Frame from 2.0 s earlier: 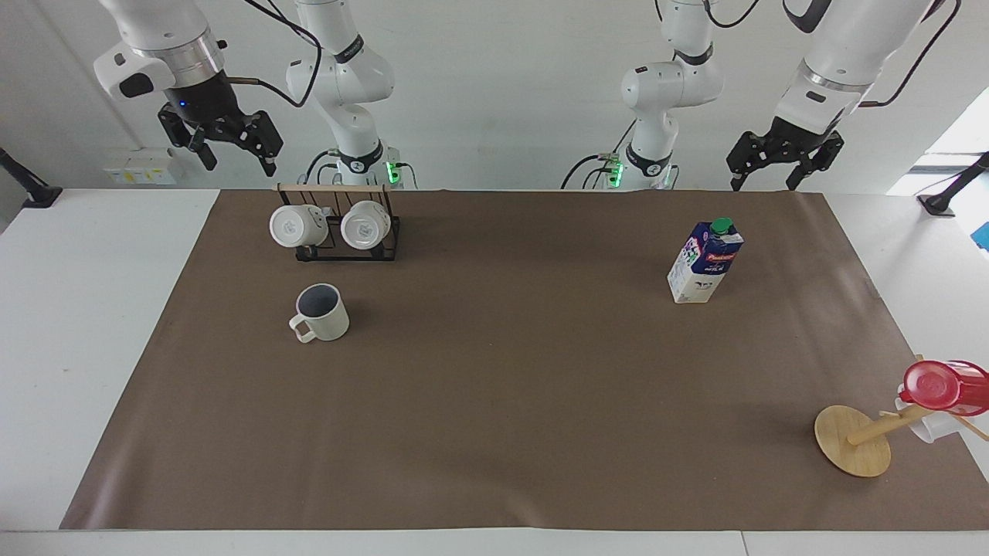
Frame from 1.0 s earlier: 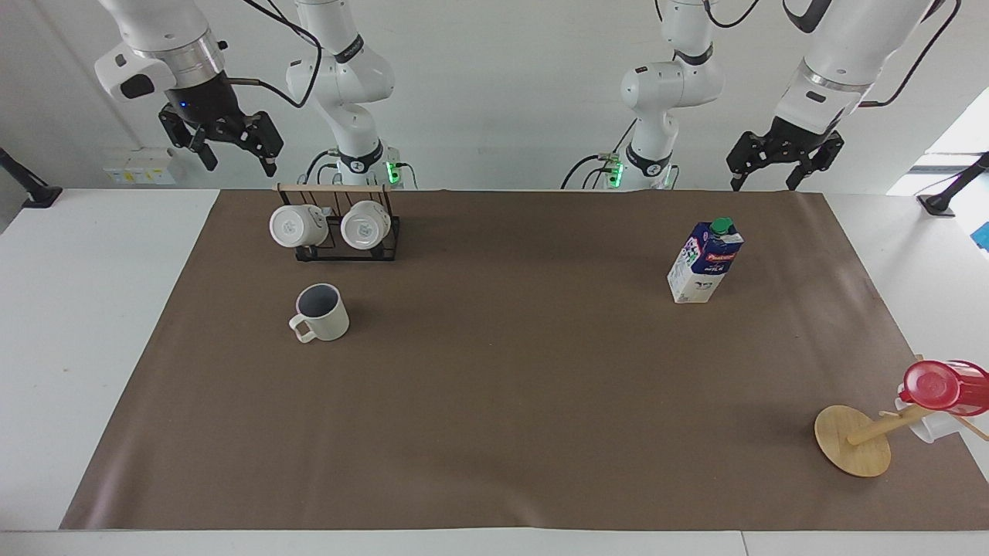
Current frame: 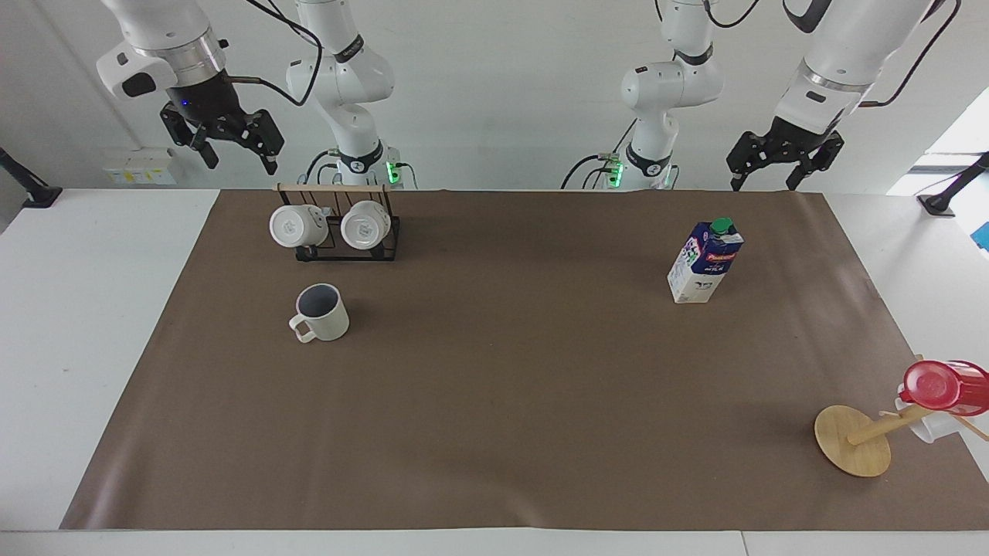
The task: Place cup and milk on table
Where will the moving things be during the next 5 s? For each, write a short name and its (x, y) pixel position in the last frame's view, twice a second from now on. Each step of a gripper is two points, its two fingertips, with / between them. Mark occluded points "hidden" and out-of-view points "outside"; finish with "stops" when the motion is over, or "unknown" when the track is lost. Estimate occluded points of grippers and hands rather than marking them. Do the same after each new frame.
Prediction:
robot's right gripper: (215, 164)/(270, 171) (216, 165)/(271, 171) (221, 170)/(275, 176) (233, 200)/(285, 205) (266, 259)/(314, 263) (299, 298)/(345, 299) (319, 307)/(362, 309) (319, 310)/(361, 312) (325, 315)/(356, 317) (339, 318)/(341, 318) (339, 318)/(341, 318)

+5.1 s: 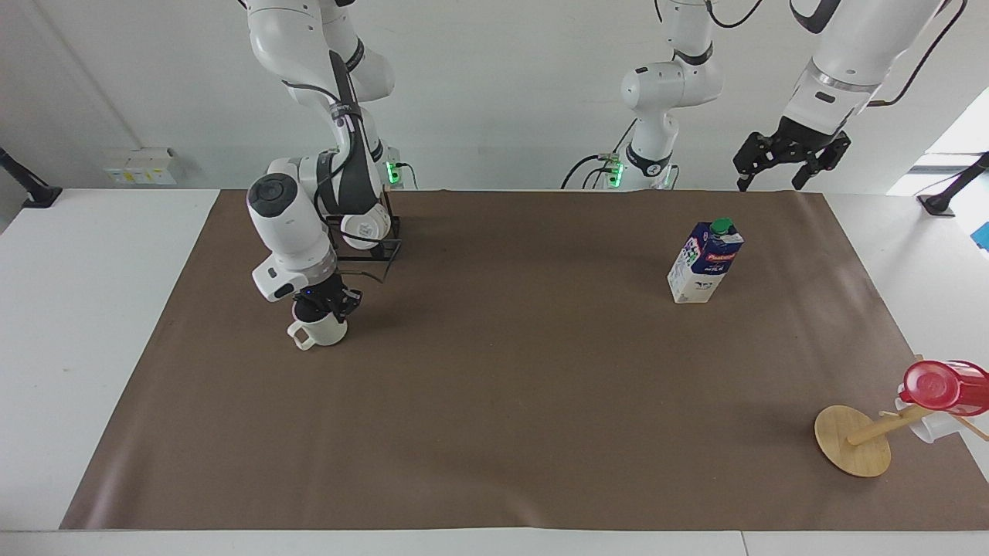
white mug with dark interior: (318, 320) (342, 319) (382, 311) (423, 307) (468, 306) (472, 307) (474, 306) stops
robot's left gripper: (745, 189)/(796, 187) (745, 189)/(795, 187) (743, 187)/(793, 185) (738, 182)/(788, 180) (733, 180)/(783, 179) (727, 186)/(778, 187) (721, 192)/(771, 194) (715, 208)/(764, 210) (711, 219)/(759, 221) (708, 225)/(755, 227) (701, 236)/(748, 239)
robot's right gripper: (338, 319)/(340, 320) (356, 324)/(358, 324) (422, 309)/(424, 309) (474, 306)/(475, 306) (488, 312)/(489, 312) (492, 310)/(494, 311) (492, 309)/(494, 309) (497, 306)/(499, 306) (490, 304)/(507, 306) (472, 300)/(515, 304) (417, 279)/(465, 284)

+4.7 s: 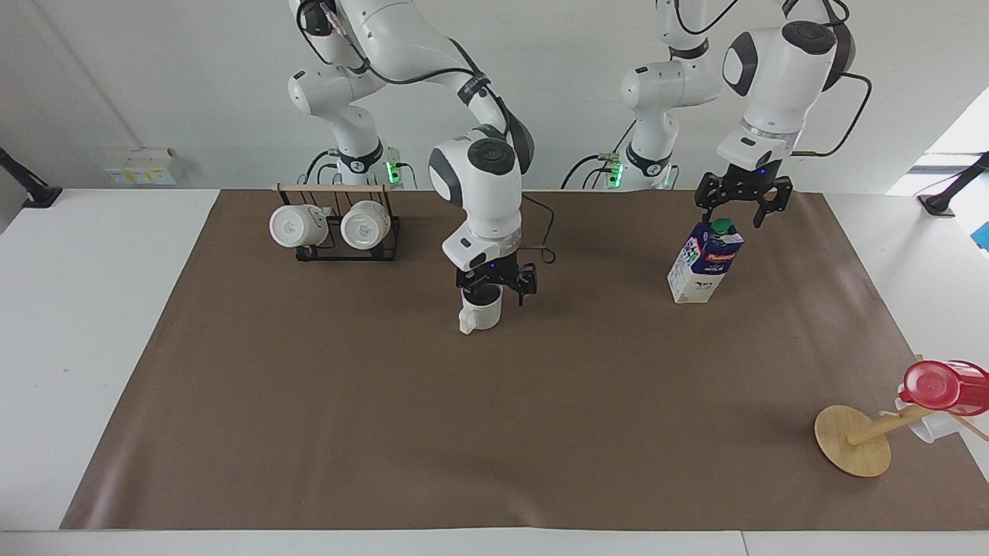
blue and white milk carton: (705, 263) (705, 263) (705, 263) (705, 263) (702, 263) (684, 263) (662, 263) (603, 268) (567, 275) (549, 284) (549, 289)
robot's left gripper: (708, 228)/(755, 231) (698, 239)/(744, 242) (696, 245)/(741, 248) (701, 249)/(733, 250) (704, 251)/(725, 250) (686, 245)/(708, 244) (652, 245)/(674, 244) (598, 251)/(620, 249) (567, 258)/(588, 256) (544, 272)/(565, 269) (544, 275)/(565, 272)
robot's right gripper: (454, 294)/(499, 297) (391, 278)/(439, 283) (287, 255)/(338, 261) (253, 218)/(305, 225) (206, 172)/(261, 178) (213, 174)/(268, 179) (212, 175)/(268, 181) (216, 173)/(271, 178) (215, 172)/(271, 178) (215, 171)/(270, 176) (210, 161)/(266, 166)

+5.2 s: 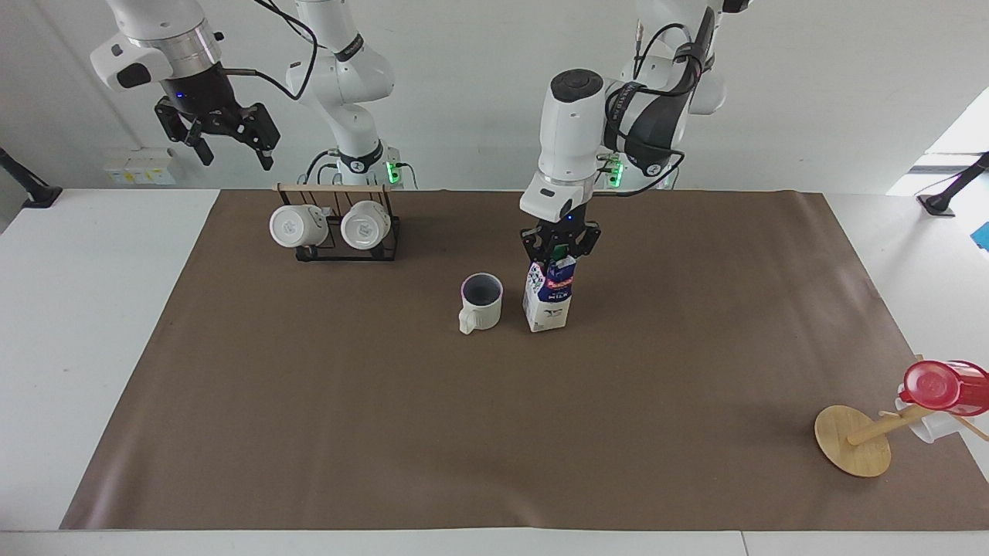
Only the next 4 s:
robot's left gripper: (543, 277)/(564, 274) (539, 279)/(565, 276) (529, 276)/(574, 271) (539, 262)/(586, 254) (593, 243)/(642, 236) (684, 218)/(737, 215) (726, 214)/(779, 211) (744, 206)/(797, 202) (746, 202)/(800, 201)

